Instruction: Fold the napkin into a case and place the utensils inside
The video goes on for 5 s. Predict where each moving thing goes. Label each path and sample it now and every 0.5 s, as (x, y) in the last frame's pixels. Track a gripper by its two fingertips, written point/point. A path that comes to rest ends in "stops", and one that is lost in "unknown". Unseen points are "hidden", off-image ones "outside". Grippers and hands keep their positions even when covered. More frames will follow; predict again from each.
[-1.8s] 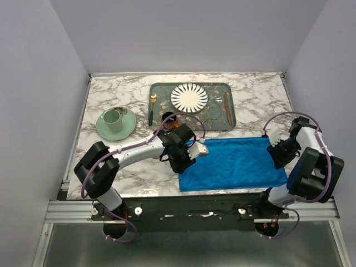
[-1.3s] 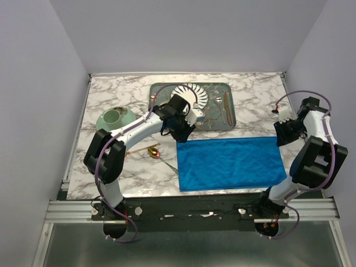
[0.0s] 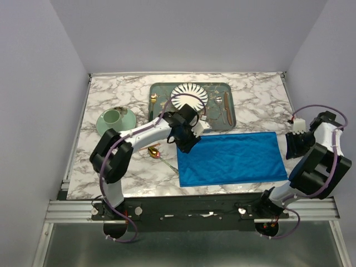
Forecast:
robot's left gripper: (186, 148)/(189, 153) (185, 161)/(187, 167) (185, 161)/(187, 167) (185, 161)/(187, 167) (185, 161)/(187, 167) (181, 164)/(182, 170) (179, 166)/(180, 171) (176, 140)/(182, 150) (190, 124)/(197, 135) (200, 140)/(202, 141) (183, 153)/(185, 157)
robot's right gripper: (286, 158)/(292, 157) (285, 167)/(290, 168) (283, 171)/(287, 171) (284, 173)/(287, 173) (286, 172)/(286, 172) (287, 173)/(287, 173) (287, 176)/(287, 176) (289, 150)/(297, 150) (257, 129)/(267, 125) (228, 139)/(229, 139) (226, 138)/(226, 138)

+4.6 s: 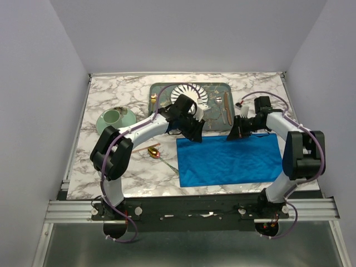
robot's left gripper: (200, 140)/(202, 141) (182, 153)/(184, 158) (181, 155)/(180, 163) (183, 157)/(178, 164) (169, 137)/(170, 150) (128, 121)/(144, 126) (123, 120)/(139, 120) (124, 121)/(139, 121) (124, 123)/(139, 123) (124, 123)/(139, 123) (127, 122)/(141, 123)
robot's right gripper: (227, 139)/(228, 139) (226, 138)/(226, 138) (225, 136)/(225, 136) (225, 137)/(226, 136) (218, 127)/(225, 123) (182, 153)/(187, 149) (175, 164)/(180, 160) (175, 166)/(180, 162) (177, 164)/(180, 162) (180, 162)/(180, 162) (180, 151)/(180, 151)

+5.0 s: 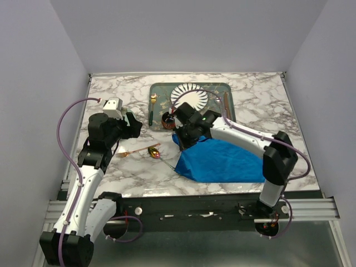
blue cloth napkin: (228, 159) (234, 158) (242, 158) (249, 159) (248, 160) (223, 159) (213, 159) (216, 159) (219, 159) stops
robot's right gripper: (182, 149)/(182, 149) (213, 149)/(213, 149) (236, 146)/(236, 146) (253, 148)/(253, 148) (247, 153)/(247, 153) (219, 153)/(219, 153) (205, 149)/(205, 149) (224, 148)/(224, 148) (231, 150)/(231, 150) (239, 147)/(239, 147) (239, 150)/(243, 148)

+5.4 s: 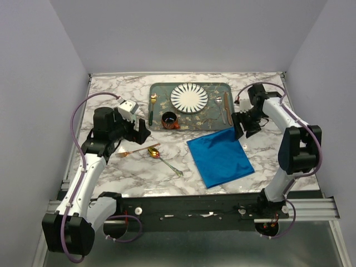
blue cloth napkin: (220, 158) (220, 160) (216, 161) (212, 163) (212, 164) (211, 166) (207, 166) (207, 166) (207, 166) (211, 164) (214, 163)
robot's left gripper: (135, 124)/(150, 131) (138, 129)/(152, 139) (139, 127)/(153, 139) (157, 124)/(168, 138) (184, 150)/(187, 157) (188, 152)/(190, 156) (184, 144)/(186, 148) (184, 140)/(188, 151) (183, 159)/(186, 168) (187, 154)/(189, 161) (179, 137)/(183, 147)
robot's right gripper: (235, 139)/(246, 137) (233, 159)/(241, 158) (221, 164)/(228, 165) (218, 134)/(222, 131) (214, 142)/(216, 142) (216, 149)/(219, 150) (220, 154)/(222, 155) (220, 139)/(223, 139) (224, 147)/(227, 147) (236, 154)/(238, 154) (233, 156)/(236, 156)

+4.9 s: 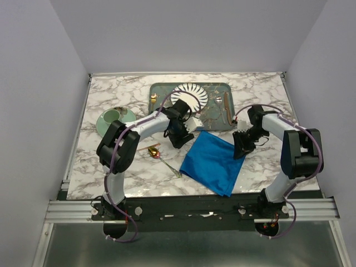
robot's left gripper: (177, 139)/(181, 148) (178, 138)/(183, 149) (174, 157)/(177, 168) (179, 162)/(180, 170) (181, 164)/(182, 170) (177, 152)/(178, 161) (171, 141)/(174, 156) (173, 141)/(177, 162) (193, 177)/(190, 186) (208, 189)/(204, 196) (209, 190)/(206, 196)
robot's right gripper: (234, 158)/(237, 158) (238, 145)/(244, 143) (243, 152)/(247, 150) (247, 152)/(247, 152) (246, 155)/(246, 155) (242, 163)/(243, 163) (240, 157)/(247, 154) (242, 125)/(257, 114) (227, 156)/(235, 153) (232, 164)/(236, 163) (234, 163)/(238, 163)

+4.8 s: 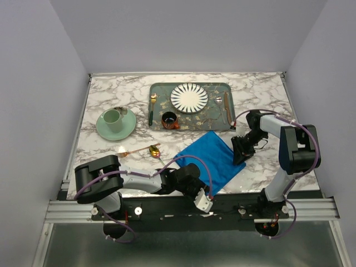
robot's left gripper: (209, 190)/(206, 196) (210, 191)/(205, 198) (208, 193)/(207, 195) (206, 192)/(206, 192) (211, 167)/(211, 167) (209, 150)/(209, 154) (202, 187)/(198, 194) (206, 189)/(203, 195) (205, 192)/(205, 192) (205, 188)/(205, 188) (205, 187)/(205, 189)
robot's right gripper: (234, 164)/(237, 164) (234, 163)/(238, 162) (235, 163)/(238, 163) (235, 164)/(239, 163) (233, 160)/(240, 160) (233, 156)/(241, 155) (233, 158)/(241, 157) stops

